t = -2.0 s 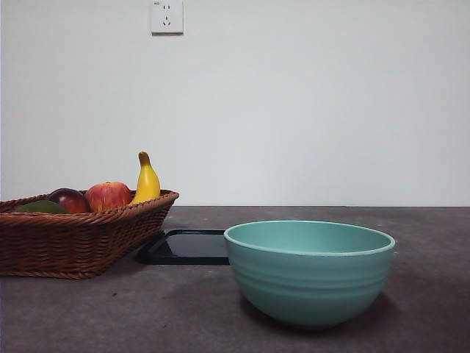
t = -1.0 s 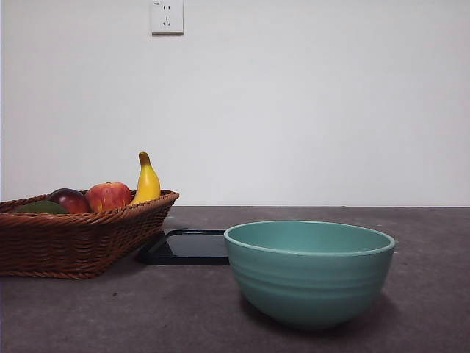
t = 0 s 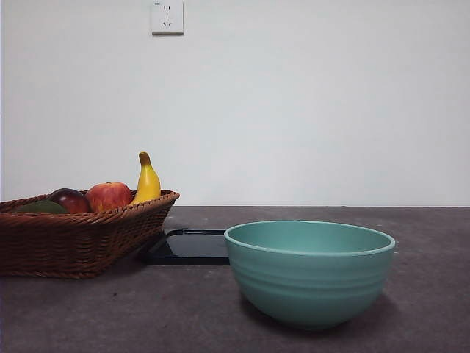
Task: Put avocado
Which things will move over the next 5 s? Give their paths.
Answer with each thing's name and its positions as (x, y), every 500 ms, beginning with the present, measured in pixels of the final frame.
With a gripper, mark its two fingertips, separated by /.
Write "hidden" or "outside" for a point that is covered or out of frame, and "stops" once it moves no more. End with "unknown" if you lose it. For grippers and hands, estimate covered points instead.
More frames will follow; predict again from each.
green avocado: (41, 224) (41, 224) (41, 224) (49, 209) (69, 171) (183, 126) (293, 190) (305, 250) (314, 264) stops
left gripper: outside outside (7, 128)/(59, 122) (28, 187)/(82, 190) (49, 158)/(101, 168) (157, 122)/(217, 122) (262, 186)/(332, 185) (276, 250)/(347, 251) (262, 223)/(335, 220) (190, 80)/(241, 61) (78, 31)/(111, 0)

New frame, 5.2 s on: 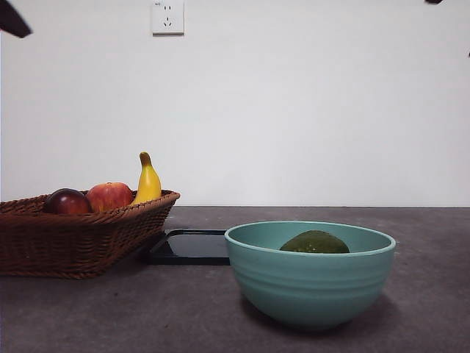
green avocado: (314, 265) (314, 265) (313, 265) (310, 265) (289, 227) (254, 162) (247, 208) (249, 219) stops
teal bowl: (309, 273) (309, 273) (309, 273) (308, 272) (287, 234) (252, 167) (246, 210) (249, 222) stops
left gripper: (28, 35)/(55, 0) (11, 26)/(33, 0) (10, 23)/(31, 0) (10, 23)/(31, 0) (12, 22)/(32, 0) (15, 20)/(35, 0) (10, 23)/(30, 0) (4, 25)/(24, 0) stops
right gripper: (431, 2)/(469, 57) (373, 127)/(413, 153) (343, 224)/(366, 230) (340, 250)/(349, 251) (321, 215)/(327, 215) (286, 154)/(291, 154) (278, 198)/(283, 198) (278, 209)/(292, 213) (291, 125)/(315, 135) (312, 2)/(342, 17) outside

